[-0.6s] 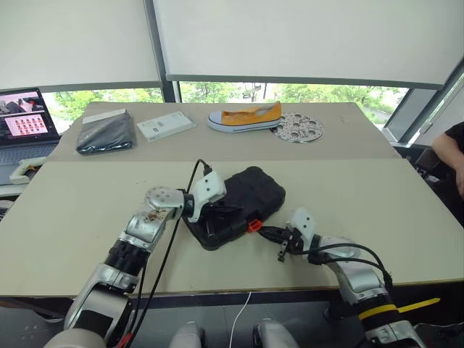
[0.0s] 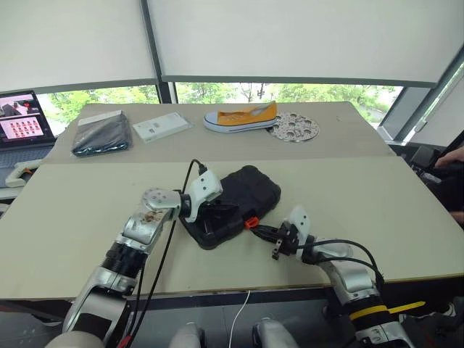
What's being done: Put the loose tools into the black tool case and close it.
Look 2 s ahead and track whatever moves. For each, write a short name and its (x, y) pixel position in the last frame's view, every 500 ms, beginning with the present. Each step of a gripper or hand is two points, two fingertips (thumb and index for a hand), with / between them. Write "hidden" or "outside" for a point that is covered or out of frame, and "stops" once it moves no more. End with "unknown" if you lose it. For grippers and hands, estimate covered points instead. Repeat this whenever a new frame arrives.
orange tool case latch: (252, 223) (245, 223) (242, 223) (245, 222) (248, 221)
left gripper: (238, 206)/(236, 208) (233, 211)/(231, 213) (229, 210)/(228, 212) (166, 222)/(176, 235) (102, 234)/(124, 257)
right gripper: (251, 227)/(250, 230) (259, 217)/(258, 220) (246, 228)/(246, 230) (286, 218)/(280, 235) (326, 209)/(315, 240)
human hand: (440, 159)/(435, 167) (449, 172)/(443, 176) (425, 281)/(414, 286) outside outside

